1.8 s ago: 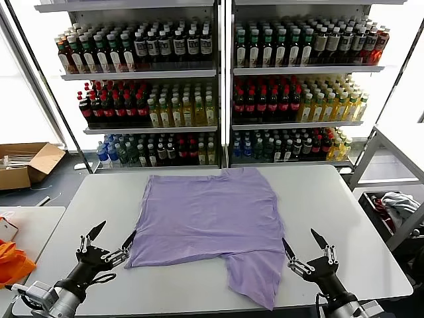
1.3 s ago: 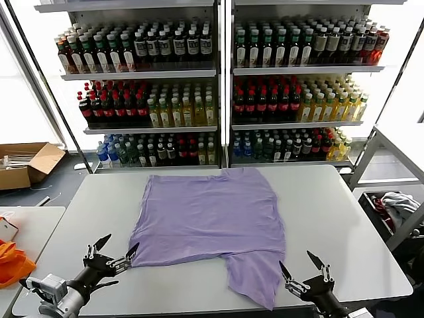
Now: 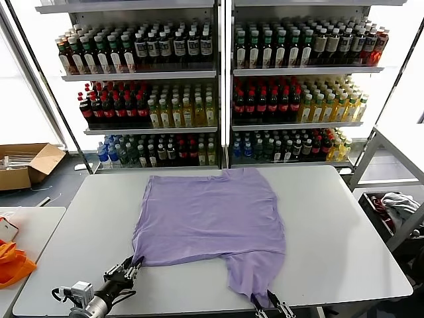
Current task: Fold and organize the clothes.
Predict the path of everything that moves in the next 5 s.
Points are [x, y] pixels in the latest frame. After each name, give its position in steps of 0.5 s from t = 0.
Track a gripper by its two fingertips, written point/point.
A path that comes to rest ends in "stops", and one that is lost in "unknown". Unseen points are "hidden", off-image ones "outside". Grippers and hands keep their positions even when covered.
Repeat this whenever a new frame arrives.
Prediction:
purple T-shirt: [214, 225] [213, 225] [212, 229] [210, 228] [208, 226] [208, 215] [206, 211] [205, 211] [205, 211] stops
robot's left gripper: [139, 259]/[145, 260] [143, 262]/[144, 262] [135, 266]/[136, 266] [130, 266]/[132, 267] [133, 245]/[134, 245] [129, 227]/[130, 227] [130, 218]/[133, 219] [117, 216]/[134, 219] [120, 224]/[143, 228] [124, 230]/[138, 233] [130, 237]/[132, 237]
robot's right gripper: [257, 300]/[249, 304] [255, 295]/[254, 296] [272, 289]/[270, 289] [276, 277]/[274, 278] [274, 242]/[272, 243] [269, 216]/[267, 217] [260, 199]/[257, 200] [273, 202]/[256, 206] [276, 227]/[252, 232] [269, 239]/[258, 241] [264, 242]/[262, 242]

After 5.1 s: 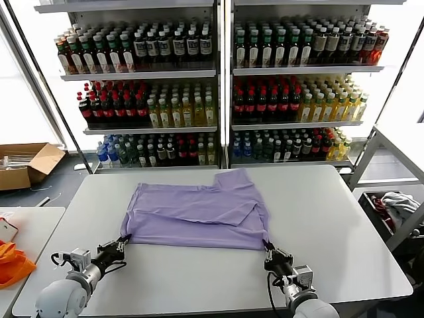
purple T-shirt: [201, 213] [202, 223] [202, 244] [201, 252] [201, 259] stops
robot's left gripper: [131, 239]/[132, 239] [132, 256]/[134, 256] [129, 282]/[130, 282] [126, 295]/[128, 295] [118, 293]/[123, 294] [94, 282]/[117, 285] [82, 247]/[110, 251] [104, 224]/[127, 228] [118, 220]/[139, 223] [124, 224]/[139, 226] [134, 226]/[137, 227]
robot's right gripper: [263, 243]/[261, 243] [267, 259]/[265, 259] [270, 283]/[268, 283] [278, 288]/[276, 289] [278, 290]/[276, 292] [293, 272]/[275, 280] [289, 225]/[266, 235] [267, 194]/[248, 202] [253, 193]/[234, 199] [246, 198]/[233, 202] [240, 200]/[238, 200]

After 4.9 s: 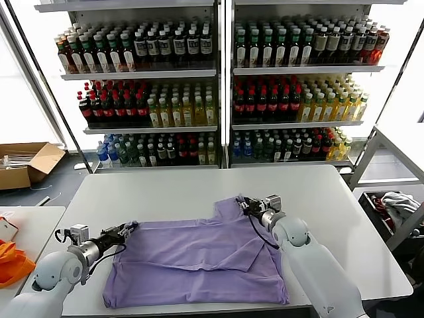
purple T-shirt: [200, 260] [199, 263] [197, 266] [195, 272] [198, 276] [201, 280] [202, 280] [203, 280] [200, 278] [184, 273] [158, 266]
robot's left gripper: [133, 226]/[138, 227] [134, 219]/[135, 219] [127, 218]/[128, 219] [123, 243]/[124, 243] [118, 266]/[121, 267] [104, 254]/[122, 258] [97, 272]/[126, 271] [110, 287]/[132, 283] [127, 280]/[131, 280] [90, 253]/[92, 252] [36, 219]/[39, 219]
robot's right gripper: [241, 200]/[237, 202] [241, 189]/[240, 189] [247, 202]/[246, 203] [267, 241]/[265, 242] [280, 268]/[278, 269] [304, 242]/[286, 246] [346, 231]/[316, 234] [358, 232]/[328, 233] [360, 233]/[331, 232] [359, 232]/[330, 231] [354, 230]/[325, 231]

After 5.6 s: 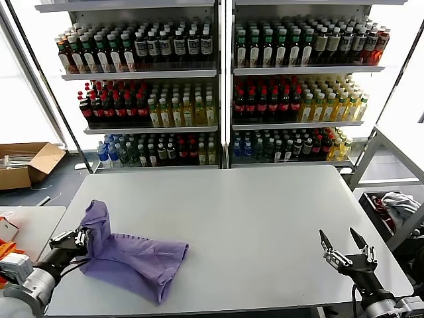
purple T-shirt: [127, 258] [139, 263] [143, 264] [143, 265] [145, 265] [146, 266] [143, 265] [115, 260] [78, 251] [122, 256] [154, 258]
robot's left gripper: [95, 218]/[97, 219] [142, 244]/[144, 244] [158, 254]/[170, 256] [116, 230]/[144, 232] [86, 236]/[113, 233] [98, 250]/[121, 246] [112, 255]/[120, 253] [81, 243]/[84, 243] [37, 221]/[40, 220] [120, 226]/[122, 225] [204, 249]/[205, 248]
robot's right gripper: [347, 231]/[318, 232] [344, 234]/[315, 235] [338, 234]/[309, 235] [334, 234]/[306, 236] [328, 230]/[299, 233] [324, 231]/[295, 235] [322, 232]/[293, 236] [315, 233]/[287, 238] [311, 232]/[283, 237] [323, 234]/[295, 238] [324, 235]/[295, 240]

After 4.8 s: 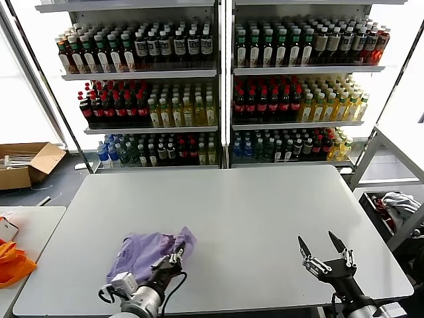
purple T-shirt: [148, 258] [161, 258] [174, 257] [185, 257] [187, 258] [201, 258] [219, 257] stops
robot's left gripper: [178, 242]/[180, 242] [211, 246]/[217, 244] [172, 225]/[190, 217] [146, 220]/[167, 210] [136, 222]/[156, 210] [129, 224]/[150, 211] [127, 224]/[147, 211] [128, 227]/[148, 214] [129, 229]/[149, 215] [130, 229]/[150, 216] [125, 227]/[146, 215]
robot's right gripper: [326, 235]/[297, 239] [317, 237]/[288, 241] [283, 243]/[257, 246] [237, 262]/[211, 266] [220, 266]/[209, 268] [238, 257]/[236, 258] [267, 246]/[258, 249] [264, 221]/[240, 229] [252, 240]/[228, 249] [245, 230]/[220, 239] [234, 235]/[209, 245]

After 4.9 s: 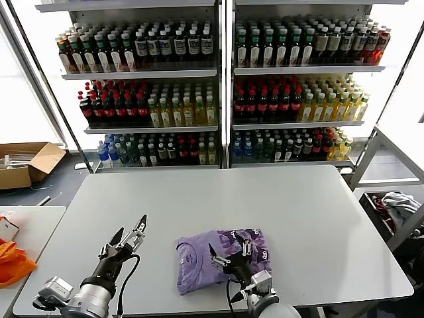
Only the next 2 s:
robot's left gripper: [126, 228]/[147, 216] [122, 222]/[144, 212] [115, 212]/[139, 206] [100, 207]/[127, 202] [86, 205]/[115, 200]
robot's right gripper: [233, 235]/[208, 246] [261, 210]/[234, 217] [311, 205]/[281, 209] [335, 213]/[303, 216] [346, 218]/[313, 221]

